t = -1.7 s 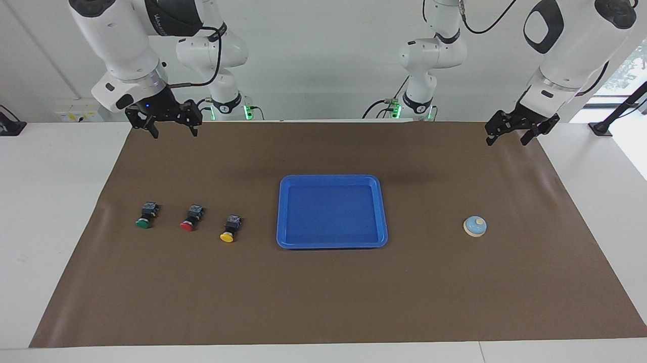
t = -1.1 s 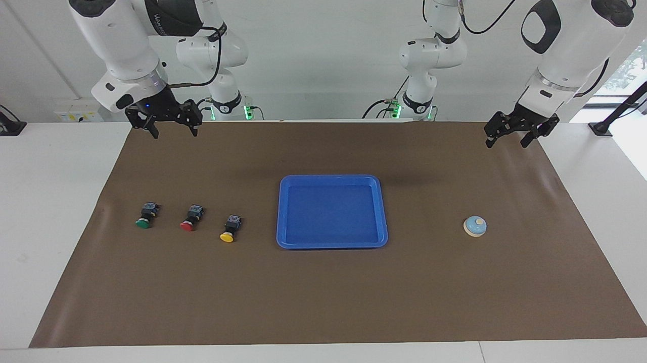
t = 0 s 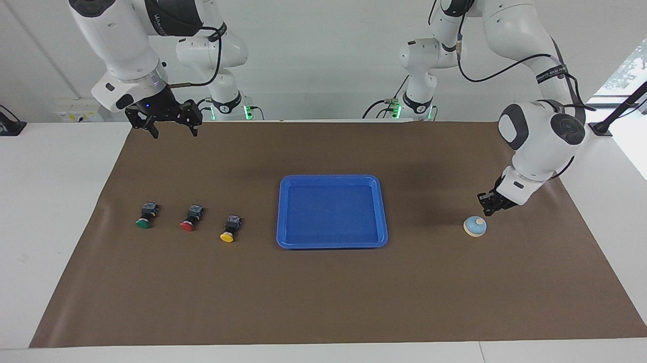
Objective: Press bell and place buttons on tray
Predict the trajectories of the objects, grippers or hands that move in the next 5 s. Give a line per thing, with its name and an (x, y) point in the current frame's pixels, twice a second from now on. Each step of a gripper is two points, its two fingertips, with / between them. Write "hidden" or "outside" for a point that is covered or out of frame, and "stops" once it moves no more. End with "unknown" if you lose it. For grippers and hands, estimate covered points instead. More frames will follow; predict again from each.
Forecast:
robot's left gripper: (491, 212)/(491, 212) (486, 215)/(486, 215) (484, 219)/(484, 219) (488, 209)/(493, 209) (497, 161)/(529, 159) (497, 142)/(530, 140) stops
robot's right gripper: (157, 135)/(193, 133) (157, 135)/(193, 133) (157, 135)/(193, 133) (157, 135)/(193, 133) (157, 135)/(193, 133) (157, 135)/(193, 133) (156, 133)/(192, 132) (161, 140)/(197, 139) (192, 173)/(224, 176) (210, 206)/(238, 209) (216, 222)/(243, 225)

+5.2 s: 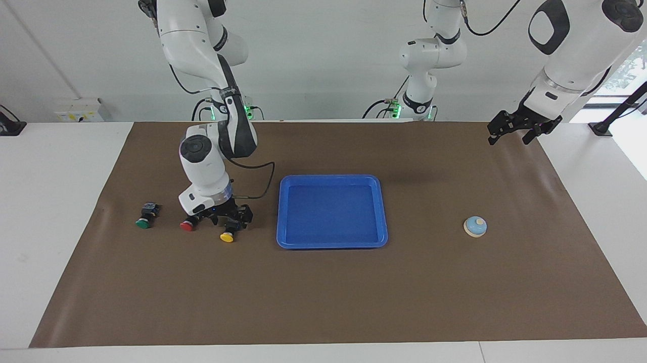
yellow push button: (231, 228) (231, 228) (234, 223) (275, 205) (298, 208) (303, 214) stops
robot's right gripper: (217, 225)/(243, 228) (224, 228)/(238, 230) (224, 223)/(237, 225) (273, 201)/(287, 202) (300, 204)/(313, 205) (297, 216)/(310, 216) (290, 214)/(313, 215) (248, 212)/(277, 217) (184, 213)/(212, 220) (174, 215)/(200, 223) (181, 213)/(203, 220)

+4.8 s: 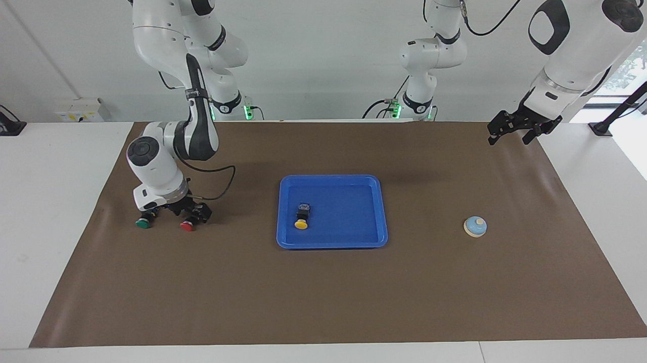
red push button: (192, 218) (192, 218) (198, 217) (242, 207) (290, 199) (324, 203) (331, 207) stops
robot's right gripper: (178, 214)/(204, 221) (187, 215)/(199, 218) (193, 216)/(205, 218) (230, 206)/(244, 207) (301, 194)/(314, 195) (323, 204)/(336, 205) (327, 208)/(339, 208) (323, 205)/(341, 205) (292, 200)/(321, 203) (204, 199)/(236, 203) (126, 206)/(157, 209)

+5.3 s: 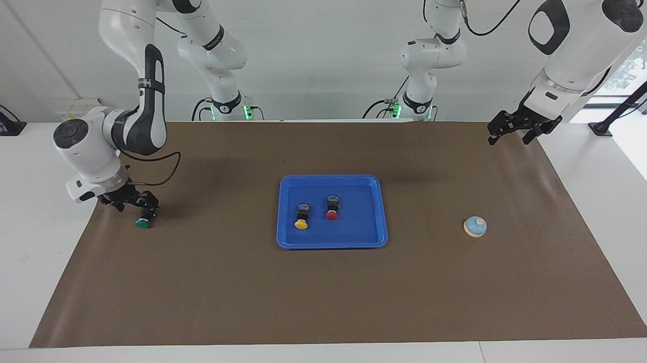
green push button: (148, 215) (148, 215) (148, 215) (153, 215) (181, 213) (262, 201) (339, 190) (354, 192) stops
robot's right gripper: (122, 209)/(150, 212) (129, 212)/(157, 215) (138, 216)/(154, 218) (145, 218)/(157, 219) (198, 211)/(211, 213) (296, 191)/(309, 192) (338, 194)/(350, 195) (349, 194)/(361, 195) (349, 190)/(370, 192) (330, 188)/(358, 193) (237, 186)/(270, 189)

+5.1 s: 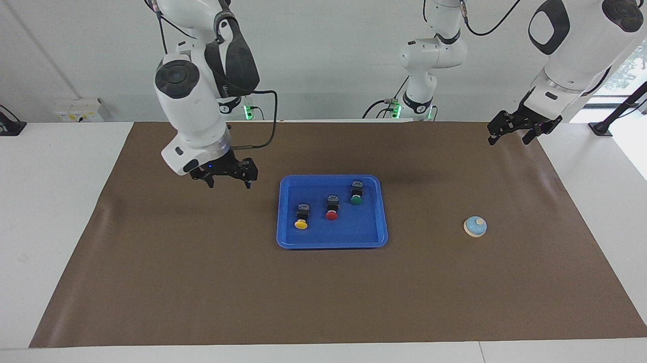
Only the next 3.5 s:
robot's left gripper: (495, 140)/(528, 139) (496, 142)/(529, 140) (498, 182)/(504, 182) (492, 219)/(492, 219) (489, 221)/(489, 221) (487, 223)/(488, 223) (495, 210)/(501, 209) (497, 159)/(529, 157)
robot's right gripper: (215, 185)/(249, 186) (168, 164)/(204, 162) (148, 139)/(185, 137) (139, 127)/(176, 127) stops

